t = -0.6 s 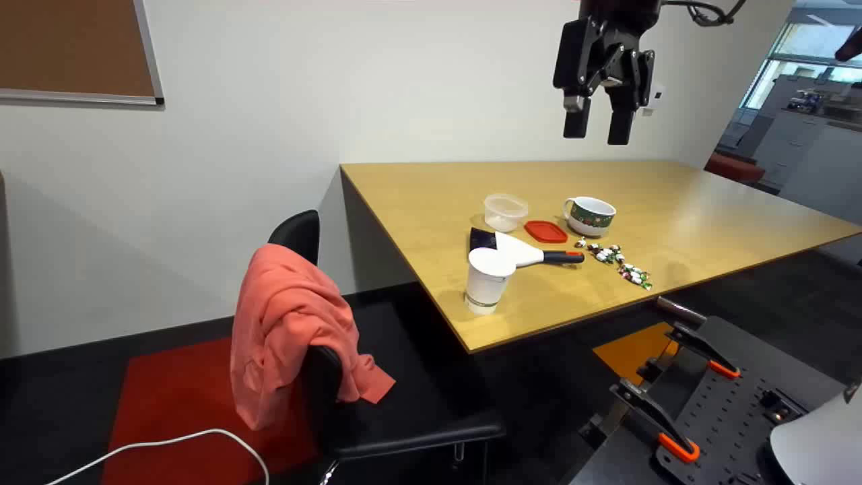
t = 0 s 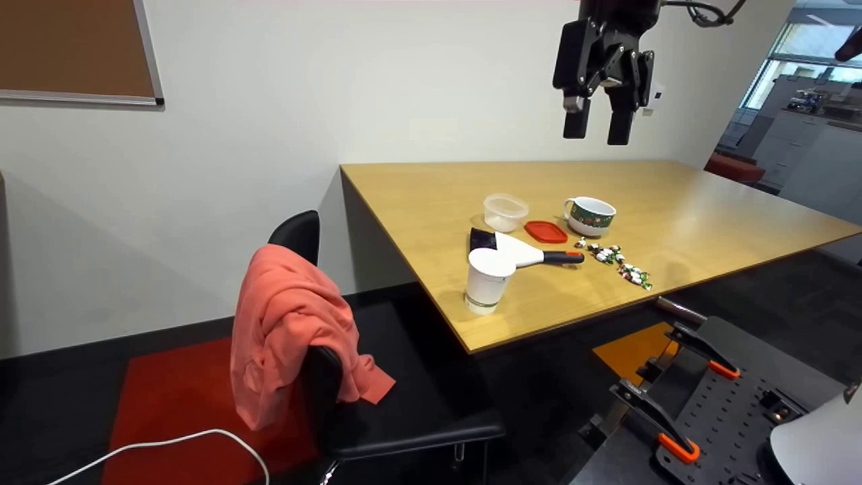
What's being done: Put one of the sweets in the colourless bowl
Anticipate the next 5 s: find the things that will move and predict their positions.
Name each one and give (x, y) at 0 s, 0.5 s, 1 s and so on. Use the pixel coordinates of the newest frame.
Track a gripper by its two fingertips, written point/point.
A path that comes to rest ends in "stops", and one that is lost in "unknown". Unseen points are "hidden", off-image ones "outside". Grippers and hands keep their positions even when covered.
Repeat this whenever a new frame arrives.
gripper: (613, 145)/(575, 139) (602, 134)/(558, 127) (608, 114)/(560, 107) (623, 140)/(577, 132) (625, 152)/(581, 144) (637, 173)/(595, 164) (631, 210)/(594, 201) (623, 240)/(587, 231) (623, 237)/(587, 228) (624, 246)/(590, 234) (622, 254)/(588, 241)

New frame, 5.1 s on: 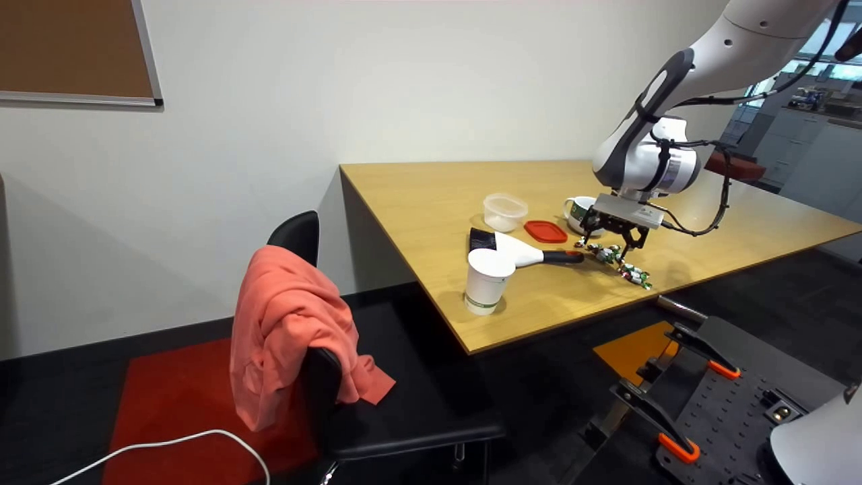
small wrapped sweet: (603, 257) (603, 257) (602, 256) (600, 254) (595, 239) (584, 208) (570, 196) (550, 186) (525, 188) (508, 207) (502, 222)
gripper: (621, 255)/(587, 243) (614, 258)/(591, 251) (608, 258)/(594, 255) (603, 258)/(595, 256) (601, 244)/(593, 242) (583, 200)/(575, 197) (581, 199)/(573, 196) (551, 181)/(544, 178) (529, 186)/(522, 184) (508, 201)/(498, 199) (515, 197)/(491, 192)

